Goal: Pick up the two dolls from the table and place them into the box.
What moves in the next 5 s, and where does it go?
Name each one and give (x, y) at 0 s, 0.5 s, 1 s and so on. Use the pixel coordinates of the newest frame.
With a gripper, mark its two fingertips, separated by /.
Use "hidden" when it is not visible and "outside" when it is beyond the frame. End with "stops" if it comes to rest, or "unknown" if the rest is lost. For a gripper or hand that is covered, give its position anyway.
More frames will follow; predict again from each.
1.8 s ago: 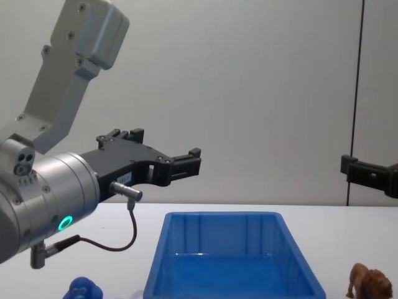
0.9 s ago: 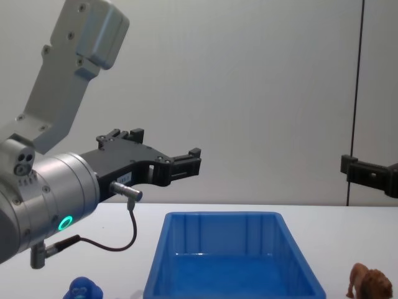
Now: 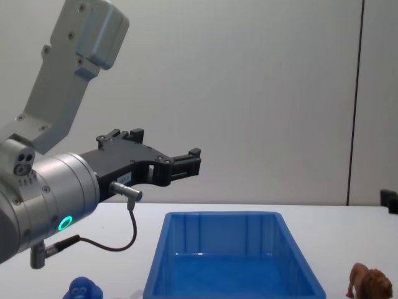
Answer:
pink toy pig: hidden hidden hidden hidden hidden (397, 283) (397, 252) (358, 209) (317, 166) (266, 243) (223, 284)
robot's right gripper: (381, 199)/outside outside outside outside outside outside outside (378, 209)/(396, 205) (313, 177)/(330, 173) (264, 208)/(284, 199) (246, 217)/(288, 200)

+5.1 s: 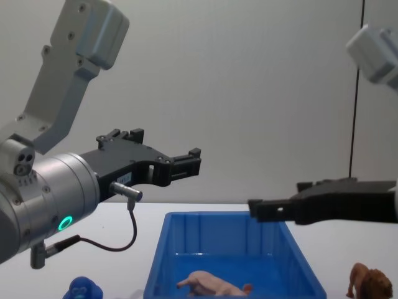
pink toy pig: (215, 288) (215, 288) (215, 288) (215, 288) (215, 288) (215, 288) (215, 288) (215, 288) (215, 288) (203, 283) (201, 282)
brown toy lion: (370, 285) (370, 285) (370, 285) (370, 285) (370, 285) (360, 263) (342, 226) (325, 189) (292, 226) (257, 297) (249, 298)
robot's right gripper: (250, 213)/(295, 195) (296, 205)/(341, 190) (340, 238)/(384, 220) (354, 282)/(397, 259) outside/(396, 280) outside/(383, 287) (355, 271)/(375, 263) (323, 192)/(344, 187) (281, 187)/(302, 182) (256, 215)/(292, 203) (280, 204)/(325, 190)

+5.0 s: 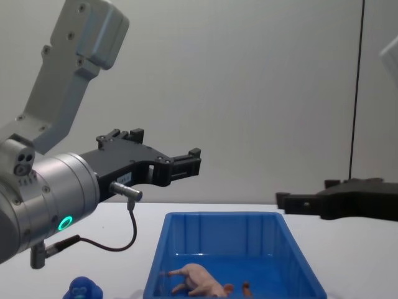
blue toy gorilla: (83, 293) (83, 293) (83, 293) (83, 293) (83, 293) (83, 293) (83, 292) (84, 292) (83, 288) (99, 231) (148, 184)
robot's left gripper: (139, 134)/(192, 153) (138, 134)/(191, 153) (122, 143)/(175, 165) (82, 184)/(136, 206) (60, 223)/(112, 244) (56, 249)/(104, 269) (65, 269)/(108, 289) (67, 283)/outside (73, 287)/(94, 298) (88, 226)/(105, 236) (144, 176)/(157, 184)
robot's right gripper: (280, 204)/(325, 190) (316, 202)/(358, 188) (327, 202)/(369, 188) (331, 202)/(372, 188) stops

